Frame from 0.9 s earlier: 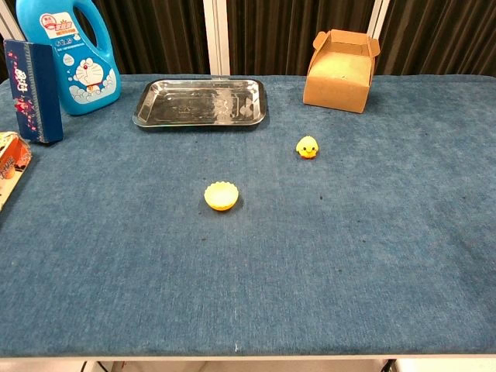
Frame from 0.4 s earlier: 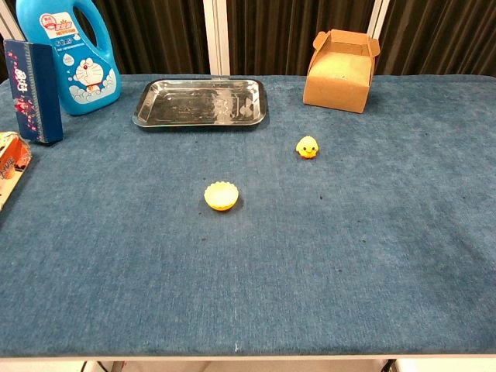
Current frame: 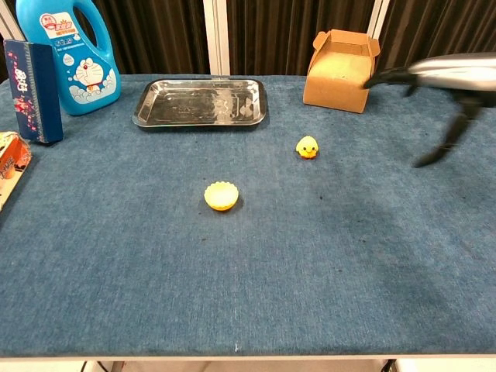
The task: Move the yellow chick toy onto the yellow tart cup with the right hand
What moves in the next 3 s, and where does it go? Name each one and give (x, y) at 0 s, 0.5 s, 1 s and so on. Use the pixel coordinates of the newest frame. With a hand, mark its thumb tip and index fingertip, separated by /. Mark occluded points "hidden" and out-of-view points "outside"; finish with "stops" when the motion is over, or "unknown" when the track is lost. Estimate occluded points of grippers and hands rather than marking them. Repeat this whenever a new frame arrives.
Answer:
yellow chick toy: (307, 147) (307, 147) (302, 138) (264, 148) (229, 174) (221, 189) (221, 192)
right hand: (415, 165)/(363, 87) (333, 164)/(307, 126) (307, 152)/(296, 129) (270, 161)/(257, 142) (237, 188)/(221, 168) (228, 189)/(200, 161) (227, 180)/(186, 143)

